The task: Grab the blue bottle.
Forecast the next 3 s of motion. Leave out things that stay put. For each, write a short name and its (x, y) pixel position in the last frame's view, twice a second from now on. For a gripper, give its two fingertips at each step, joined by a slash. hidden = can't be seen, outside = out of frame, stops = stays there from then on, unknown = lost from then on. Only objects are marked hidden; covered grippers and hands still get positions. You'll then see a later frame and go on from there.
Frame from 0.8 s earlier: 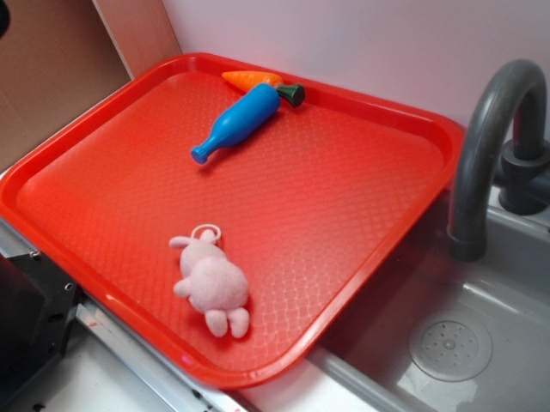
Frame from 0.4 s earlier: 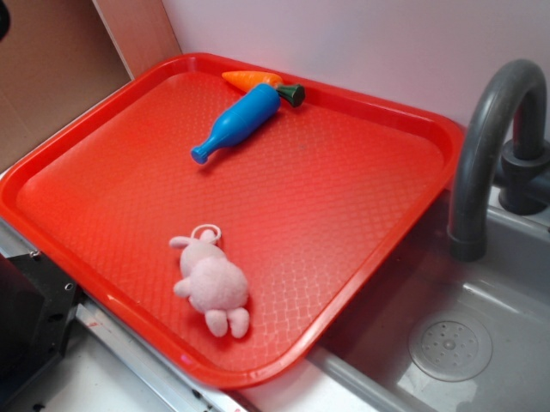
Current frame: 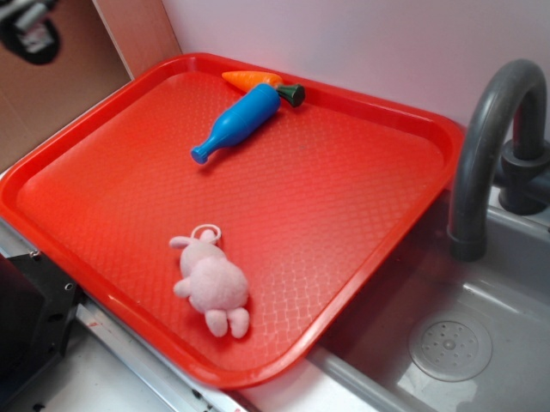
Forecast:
blue bottle: (241, 120) (241, 120) (241, 120) (241, 120) (236, 123) (231, 127) (225, 130)
robot's right gripper: (14, 31)/(52, 49) (110, 60)/(148, 74) (160, 75)/(197, 85) (207, 89)/(242, 100) (219, 107)/(255, 123) (234, 125)/(267, 143) (229, 127)/(256, 144)

